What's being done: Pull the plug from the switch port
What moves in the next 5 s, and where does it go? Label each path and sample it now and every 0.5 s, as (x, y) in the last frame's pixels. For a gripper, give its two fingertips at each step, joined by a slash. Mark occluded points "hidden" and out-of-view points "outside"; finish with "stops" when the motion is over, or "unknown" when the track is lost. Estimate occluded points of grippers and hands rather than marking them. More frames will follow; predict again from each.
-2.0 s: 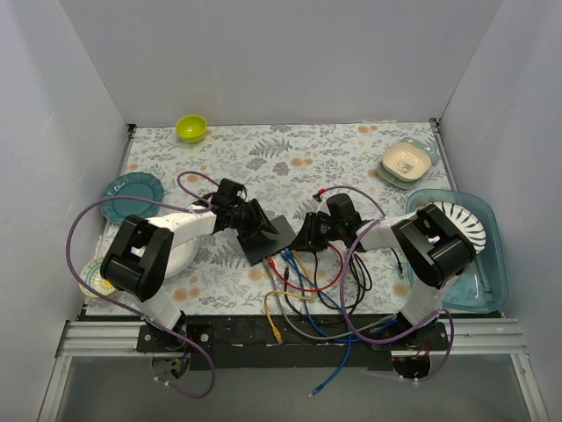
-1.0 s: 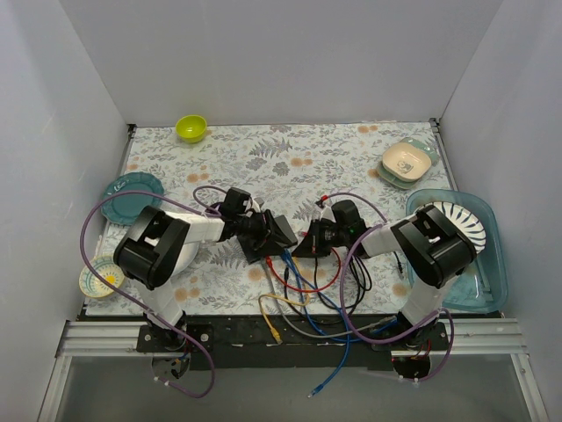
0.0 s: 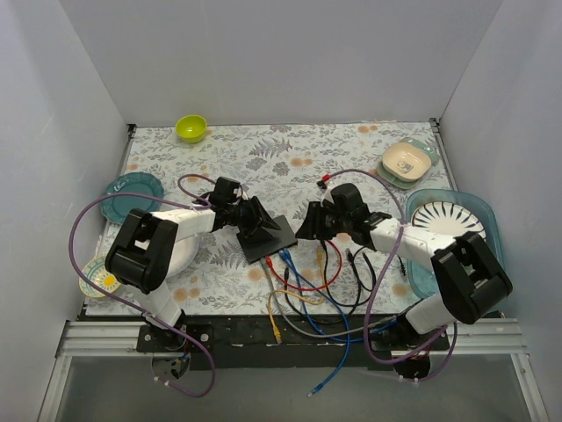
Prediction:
blue network cable: (328, 309) (328, 309) (328, 309) (328, 309) (328, 309) (330, 309) (329, 309) (330, 308) (338, 305) (342, 302) (341, 302)
robot's left gripper: (272, 237)/(280, 228) (272, 239)/(279, 230) (270, 241)/(278, 233) (270, 243)/(278, 235) (275, 252)/(282, 243) (278, 248)/(285, 240) (281, 257)/(289, 249) (285, 254)/(292, 246) (275, 242)/(283, 234) (262, 226)/(270, 217) (261, 234)/(268, 225)
robot's right gripper: (297, 235)/(304, 235) (286, 253)/(291, 254) (282, 250)/(287, 252) (285, 251)/(286, 251) (286, 251)/(287, 252) (292, 256)/(292, 256) (288, 257)/(289, 257) (290, 261)/(290, 261) (319, 252)/(319, 252) (301, 230)/(311, 232) (281, 247)/(287, 249)

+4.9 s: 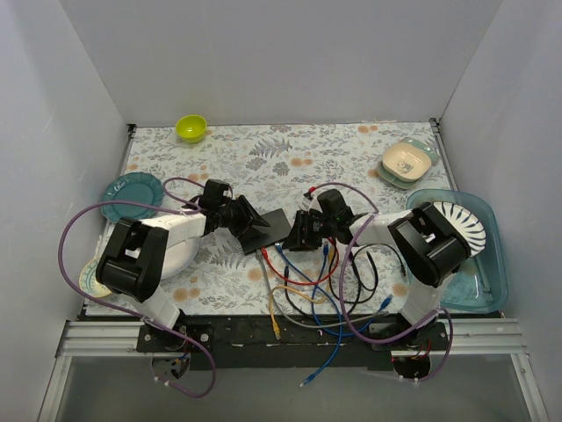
black network switch: (265, 231) (264, 230) (263, 230) (262, 230) (262, 229) (261, 225) (259, 221) (259, 221) (263, 223) (285, 239) (289, 236)
red network cable: (304, 259) (304, 259) (303, 258) (303, 258) (302, 257) (301, 255) (299, 253) (299, 252) (298, 255) (292, 273) (292, 270)
yellow network cable: (298, 295) (298, 295) (298, 295) (298, 295) (298, 295) (298, 294) (298, 294) (298, 294) (297, 294) (289, 297) (284, 294)
gray network cable: (313, 303) (313, 303) (312, 303) (312, 302) (311, 303) (307, 302) (303, 298) (302, 297) (299, 299) (280, 309) (275, 309)
robot's left gripper: (261, 234)/(269, 225) (261, 236)/(269, 228) (261, 238)/(269, 229) (264, 246)/(271, 237) (273, 244)/(280, 235) (267, 237)/(275, 228) (255, 217)/(262, 208) (241, 243)/(244, 240) (246, 258)/(247, 256) (257, 244)/(259, 242) (243, 226)/(252, 217)
robot's right gripper: (282, 246)/(289, 248) (275, 244)/(280, 246) (273, 242)/(276, 244) (275, 243)/(275, 243) (276, 245)/(276, 245) (303, 246)/(303, 246) (312, 210)/(322, 212) (283, 192)/(283, 192) (270, 200)/(270, 200) (289, 221)/(289, 221) (285, 210)/(285, 210)

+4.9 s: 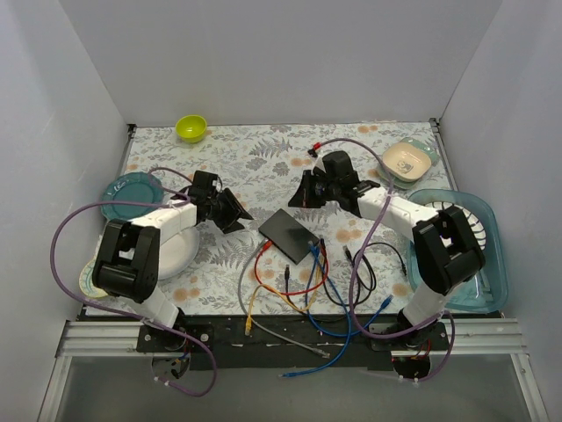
robot's left gripper: (244, 227)/(252, 219) (255, 230)/(260, 223) (257, 238)/(262, 231) (263, 241)/(268, 236) stops
robot's right gripper: (289, 204)/(289, 204) (279, 243)/(279, 243) (276, 238)/(276, 238) (276, 233)/(276, 233) (277, 233)/(277, 233) (277, 232)/(277, 232) (277, 232)/(277, 232) (277, 231)/(277, 231) (277, 231)/(277, 231) (278, 231)/(278, 231) (275, 253)/(275, 253)

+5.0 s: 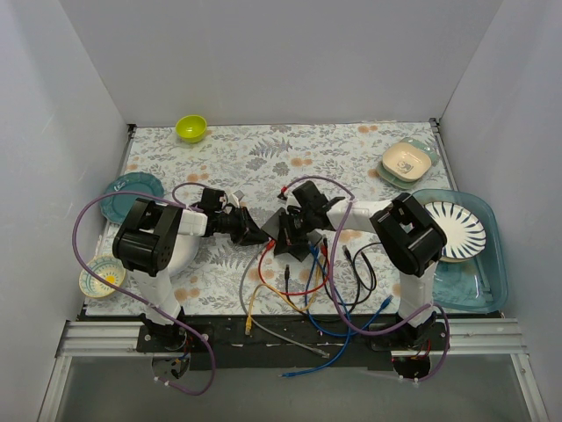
black network switch: (292, 235) (297, 229) (302, 225) (302, 225) (302, 225) (302, 225) (303, 225) (305, 224) (305, 224) (314, 217) (314, 217)
red network cable: (292, 269) (295, 264) (298, 261) (298, 260) (298, 260) (298, 260) (299, 260) (299, 261) (300, 262) (305, 272) (304, 272)
robot's left gripper: (266, 241)/(268, 239) (259, 250)/(261, 248) (245, 235)/(253, 228) (264, 229)/(269, 222) (278, 231)/(283, 226) (280, 230)/(284, 227) (282, 230)/(284, 228) (283, 231)/(285, 229) (283, 232)/(285, 230) (273, 246)/(275, 245) (248, 225)/(256, 219)
robot's right gripper: (275, 252)/(275, 252) (279, 243)/(279, 243) (280, 224)/(280, 224) (296, 211)/(296, 211) (294, 214)/(294, 214) (294, 214)/(294, 214) (294, 214)/(294, 214) (289, 225)/(289, 225) (289, 235)/(289, 235) (297, 231)/(297, 231) (318, 217)/(321, 217)

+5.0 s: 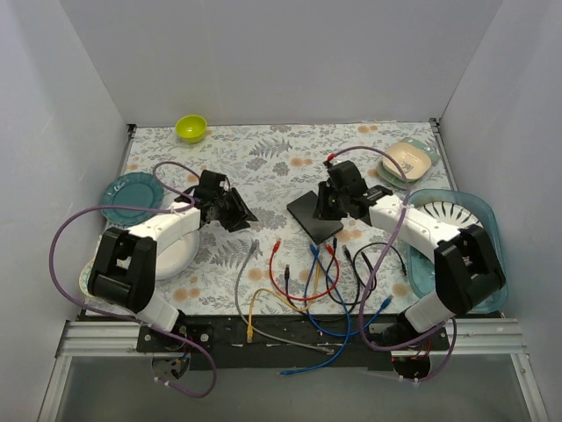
black network switch: (314, 217) (314, 217) (314, 217) (314, 217) (314, 217) (314, 217) (314, 217) (314, 217) (308, 212) (301, 215) (296, 219)
red network cable: (304, 272) (304, 272) (304, 272) (287, 292) (266, 314) stops
yellow network cable: (284, 298) (284, 298) (284, 298) (271, 308) (259, 318) stops
blue network cable: (322, 316) (322, 316) (322, 316) (292, 344) (261, 362) stops
blue network cable: (338, 302) (338, 302) (338, 302) (320, 315) (311, 338) stops
gray network cable: (272, 309) (272, 309) (272, 309) (290, 315) (288, 332) stops
black cable: (344, 279) (344, 279) (344, 279) (314, 297) (290, 317) stops
robot's left gripper: (249, 225)/(257, 219) (238, 241)/(245, 236) (221, 285)/(222, 284) (260, 292)/(262, 291) (270, 280)/(272, 279) (247, 226)/(251, 224) (257, 195)/(260, 191) (265, 183)/(268, 179) (276, 178)/(279, 174) (281, 201)/(283, 199) (265, 214)/(268, 211)
robot's right gripper: (315, 215)/(318, 215) (358, 232)/(358, 232) (365, 262)/(365, 262) (309, 288)/(309, 288) (287, 292)/(287, 292) (300, 230)/(300, 230) (334, 239)/(334, 239) (340, 240)/(340, 240) (329, 230)/(329, 230) (326, 227)/(326, 227) (322, 210)/(322, 210)

